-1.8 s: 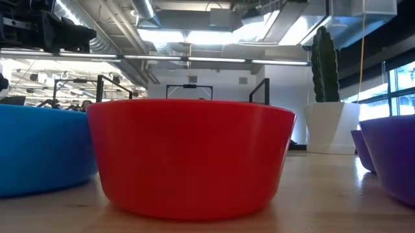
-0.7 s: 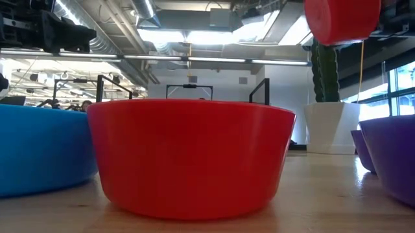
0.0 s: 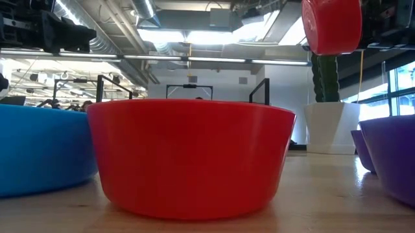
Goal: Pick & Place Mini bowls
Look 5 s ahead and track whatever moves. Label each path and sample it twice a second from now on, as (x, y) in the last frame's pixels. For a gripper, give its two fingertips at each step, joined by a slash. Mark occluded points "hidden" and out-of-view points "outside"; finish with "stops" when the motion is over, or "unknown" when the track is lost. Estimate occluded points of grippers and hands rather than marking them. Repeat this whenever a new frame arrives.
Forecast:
red plastic mini bowl: (332, 19) (318, 3) (209, 31) (196, 74) (191, 101) hidden hidden hidden hidden hidden hidden
robot's left gripper: (94, 35)/(93, 35) (94, 35)/(93, 35) (94, 35)/(94, 35) (95, 37)/(95, 37) (95, 37)/(95, 37) (95, 37)/(95, 37) (95, 38)/(95, 38) (95, 38)/(95, 38) (95, 39)/(95, 38) (96, 40)/(95, 40) (97, 44)/(97, 44)
robot's right gripper: (308, 20)/(308, 21) (292, 10)/(292, 11) (208, 30)/(208, 30) (192, 76)/(192, 76) (189, 100)/(189, 100) (189, 109)/(190, 109) (187, 107)/(189, 107) (188, 83)/(191, 82) (188, 104)/(188, 104) (157, 42)/(157, 42) outside

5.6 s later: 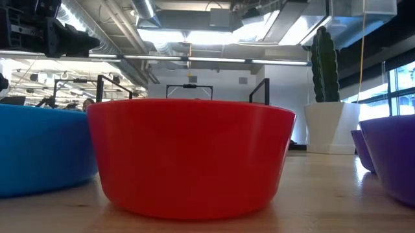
purple plastic mini bowl: (396, 152) (396, 152) (396, 152) (396, 152) (396, 152) (396, 152) (396, 152) hidden hidden (374, 104) (359, 54)
robot's right gripper: outside outside outside (326, 25)/(326, 25) (326, 31)/(325, 31) (321, 77)/(317, 79) (369, 126)/(337, 128) (382, 157)/(348, 154) (366, 157)/(363, 156) (313, 98)/(313, 99) (313, 58)/(312, 59)

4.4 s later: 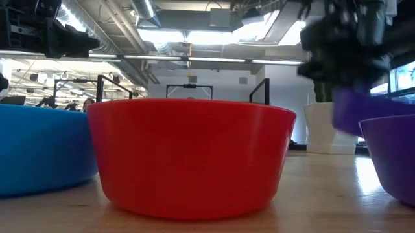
purple plastic mini bowl: (377, 116) (360, 56) (355, 49) (283, 1) (234, 31) (222, 77) (226, 104) hidden hidden hidden hidden
robot's right gripper: (331, 120)/(330, 120) (310, 62)/(309, 62) (318, 62)/(318, 62) outside (214, 13)/(214, 13) (222, 75)/(222, 75) (229, 104)/(229, 104) (228, 111)/(228, 110) (227, 107)/(228, 104) (220, 85)/(221, 83) (226, 106)/(226, 105)

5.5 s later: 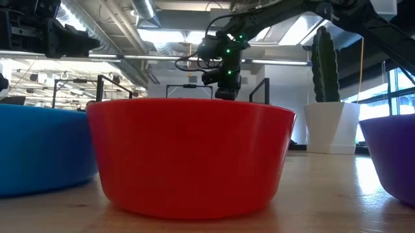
robot's left gripper: (97, 45)/(97, 44) (97, 44)/(97, 44) (97, 45)/(97, 45) (97, 45)/(97, 45) (97, 45)/(97, 45) (96, 44)/(95, 44) (100, 33)/(100, 33) (141, 24)/(141, 24) (103, 46)/(103, 45) (73, 81)/(64, 76) (79, 109)/(43, 100)
robot's right gripper: (225, 110)/(225, 110) (228, 114)/(228, 114) (198, 71)/(198, 71) outside outside outside (333, 9)/(333, 10) (333, 8)/(333, 8) (333, 17)/(332, 17) (333, 18)/(332, 18) (333, 24)/(332, 24)

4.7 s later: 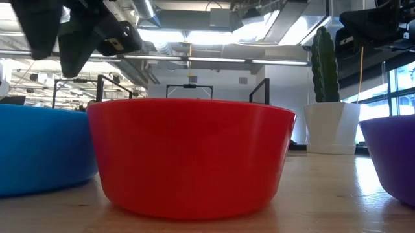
blue plastic mini bowl: (23, 149) (23, 149) (23, 149) (11, 145) (30, 81) (73, 24) (102, 17) (135, 1) (157, 36) (147, 86) (146, 98)
robot's left gripper: (70, 72)/(48, 58) (89, 117)/(55, 110) (92, 140)/(57, 139) (72, 142)/(66, 142) (88, 75)/(87, 75) (113, 37)/(113, 37) (110, 31)/(110, 31) outside (148, 29)/(149, 29) (139, 82)/(139, 82) (134, 97)/(134, 97)
robot's right gripper: (333, 19)/(332, 19) (333, 24)/(332, 25) (333, 26)/(332, 27) (333, 26)/(332, 27) (333, 26)/(332, 27) (333, 27)/(332, 28) (333, 28)/(332, 29) (332, 28)/(331, 29) (332, 29)/(331, 30) (332, 33)/(331, 34) (332, 34)/(331, 34)

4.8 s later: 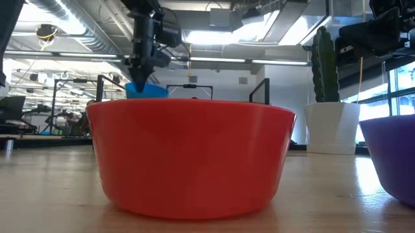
blue plastic mini bowl: (147, 95) (144, 105) (143, 107) (143, 107) (143, 107) hidden hidden hidden hidden hidden hidden
robot's left gripper: (138, 90)/(138, 90) (135, 104)/(135, 104) (141, 96)/(144, 97) (149, 86)/(151, 87) (148, 96)/(148, 96) (148, 104)/(148, 104) (160, 47)/(160, 47) outside (95, 1)/(95, 1) (77, 9)/(77, 9) (88, 25)/(88, 25)

